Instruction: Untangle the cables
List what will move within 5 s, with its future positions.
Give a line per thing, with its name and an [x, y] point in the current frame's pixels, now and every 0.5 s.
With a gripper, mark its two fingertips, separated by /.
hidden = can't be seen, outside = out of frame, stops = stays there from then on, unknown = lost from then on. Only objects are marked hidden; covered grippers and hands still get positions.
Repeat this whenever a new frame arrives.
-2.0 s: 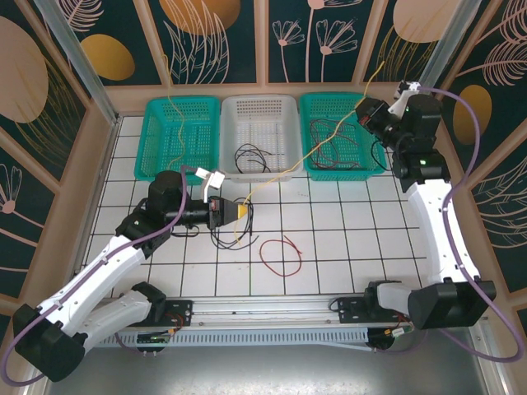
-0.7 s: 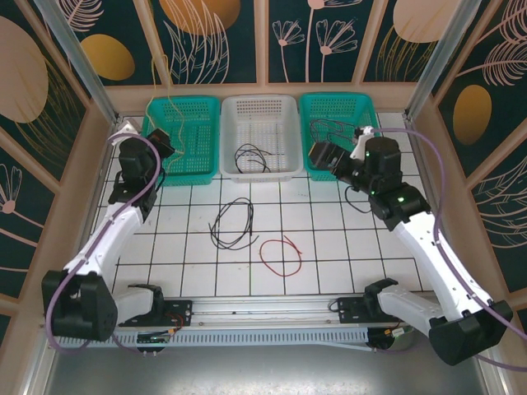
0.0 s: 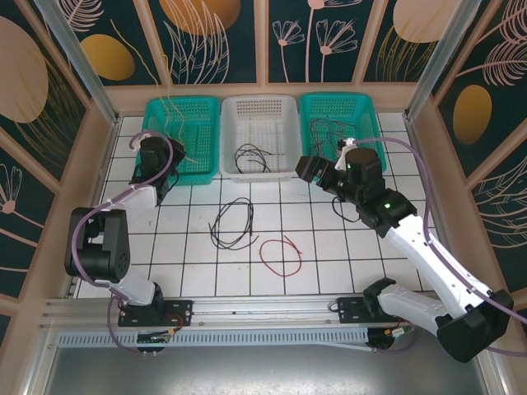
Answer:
yellow cable: [157, 89] [168, 101] [168, 115] [170, 118] stops
black cable: [233, 222] [233, 222] [233, 222] [233, 222] [233, 222] [233, 222] [233, 222] [242, 204] [252, 181] [255, 171] [255, 164]
black cable: [232, 226] [232, 226] [232, 226] [232, 226] [232, 226] [232, 226] [232, 226] [243, 224] [256, 221] stops
robot's left gripper: [176, 145]/[176, 144] [185, 155]/[192, 146] [173, 145]/[188, 132] [170, 141]/[183, 134] [192, 178]/[199, 175] [196, 197]/[201, 195] [197, 197]/[201, 195] [199, 197]/[203, 195] [212, 175]/[218, 172] [223, 157]/[234, 157] [224, 143]/[236, 147]
robot's right gripper: [299, 163]/[320, 172] [296, 164]/[317, 172] [292, 166]/[313, 174] [265, 212]/[290, 213] [285, 246]/[302, 246] [254, 228]/[265, 228] [248, 231]/[257, 230] [258, 227]/[258, 227] [270, 183]/[270, 183] [271, 161]/[271, 160] [276, 148]/[276, 148]

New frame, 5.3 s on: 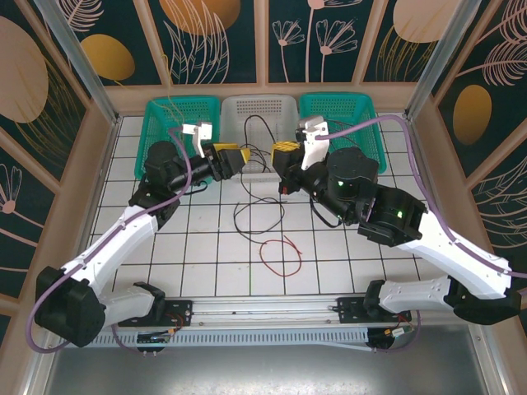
black cable: [255, 160] [261, 156] [267, 152] [271, 130] [277, 123] [268, 145] [242, 124] [239, 100] [233, 13] [259, 128] [260, 139]
robot's left gripper: [237, 146]/[248, 150] [243, 147]/[249, 150] [248, 148]/[256, 154] [262, 151]/[268, 157] [255, 152]/[255, 152] [222, 151]/[222, 151] [212, 118]/[212, 118] [205, 76]/[205, 76] [210, 12]/[210, 12] [236, 111]/[236, 111] [238, 134]/[254, 124]
robot's right gripper: [274, 147]/[274, 147] [281, 142]/[281, 142] [290, 137]/[290, 137] [301, 122]/[301, 122] [336, 113]/[336, 113] [367, 135]/[367, 135] [349, 133]/[365, 138] [338, 145]/[353, 149] [333, 156]/[346, 160] [331, 162]/[344, 166] [325, 167]/[339, 171]

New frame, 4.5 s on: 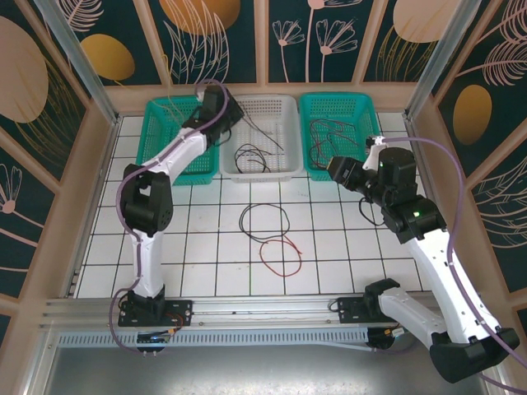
black cable: [259, 128] [260, 139] [262, 151] [263, 156] stops
black cable: [263, 223] [263, 223] [263, 223] [262, 219] [261, 214] [259, 208] [253, 193] [250, 183] [249, 168] [245, 151] [246, 150]
robot's left gripper: [236, 109]/[236, 109] [238, 134]/[254, 125] [216, 116]/[239, 110] [199, 158]/[216, 155] [206, 168]/[221, 164] [207, 159]/[223, 156] [218, 142]/[240, 148] [231, 149]/[245, 158] [236, 150]/[236, 150] [224, 129]/[224, 129] [226, 129]/[226, 129]
robot's right gripper: [331, 162]/[344, 166] [326, 166]/[339, 170] [278, 198]/[294, 198] [283, 224]/[295, 224] [286, 228]/[291, 228] [286, 212]/[286, 212] [272, 172]/[272, 172] [272, 164]/[272, 164] [275, 160]/[281, 158] [261, 171]/[290, 165] [266, 154]/[288, 154]

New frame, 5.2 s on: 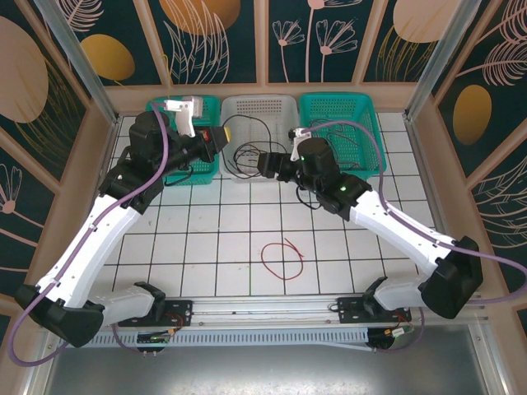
black cable: [246, 149] [249, 154] [245, 160] [244, 167] [253, 114] [257, 133] [261, 149] stops
red cable: [282, 259] [282, 259] [282, 259] [282, 259] [282, 259] [282, 259] [282, 259] [283, 259] [282, 254] [277, 218] [269, 181]
robot's left gripper: [227, 130]/[227, 130] [226, 138]/[226, 138] [225, 160]/[225, 160] [225, 149]/[225, 149] [225, 84]/[225, 84] [237, 101]/[249, 94] [226, 117]/[242, 111] [212, 152]/[224, 150] [217, 161]/[225, 159] [226, 158]/[237, 157] [242, 152]/[250, 157]
robot's right gripper: [262, 158]/[284, 158] [274, 154]/[277, 154] [282, 139]/[282, 139] [288, 143]/[304, 143] [303, 158]/[321, 159] [312, 171]/[330, 173] [297, 207]/[315, 208] [293, 247]/[304, 246] [297, 253]/[298, 252] [290, 208]/[290, 208] [281, 162]/[281, 162]

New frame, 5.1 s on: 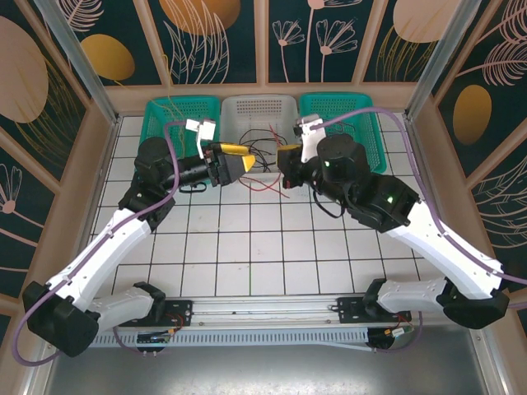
red cable: [267, 171] [278, 148] [292, 138] [302, 135] [305, 134] [308, 132] [300, 127] [293, 128] [288, 122] [291, 117] [296, 111]
robot's left gripper: [247, 150]/[253, 157] [275, 158]/[279, 168] [292, 170]/[294, 174] [291, 172]/[295, 178] [290, 178]/[294, 184] [293, 179]/[294, 181] [296, 183]/[296, 183] [297, 183]/[297, 183] [287, 173]/[299, 186] [288, 169]/[297, 179] [294, 176]/[297, 180]
robot's right gripper: [279, 151]/[279, 151] [291, 120]/[291, 120] [302, 104]/[302, 104] [314, 98]/[314, 98] [318, 93]/[318, 93] [323, 85]/[323, 85] [302, 76]/[302, 76] [290, 78]/[290, 78] [291, 74]/[291, 74] [295, 71]/[295, 71] [300, 63]/[300, 63]

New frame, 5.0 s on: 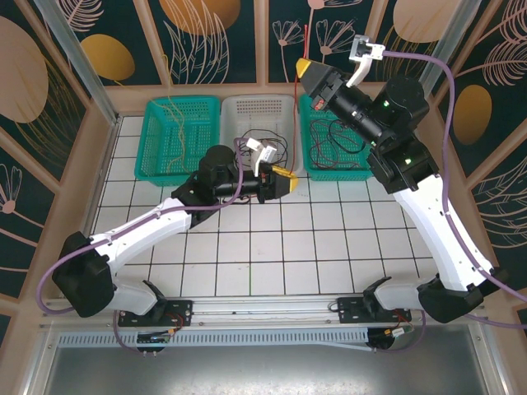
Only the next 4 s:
red cable: [296, 111] [307, 109] [312, 119] [320, 102] [348, 104] [347, 130] [339, 139] stops
robot's left gripper: [294, 177]/[297, 180] [287, 182]/[287, 182] [263, 167]/[265, 169] [235, 173]/[251, 172] [217, 177]/[238, 173] [214, 174]/[236, 168] [203, 167]/[229, 157] [142, 159]/[173, 142] [122, 202]/[148, 186]
robot's right gripper: [300, 63]/[300, 63] [330, 62]/[330, 62] [341, 73]/[341, 73] [349, 42]/[349, 42] [376, 48]/[376, 48] [366, 75]/[373, 82] [365, 77]/[377, 89] [362, 141]/[387, 150] [379, 208]/[405, 224]

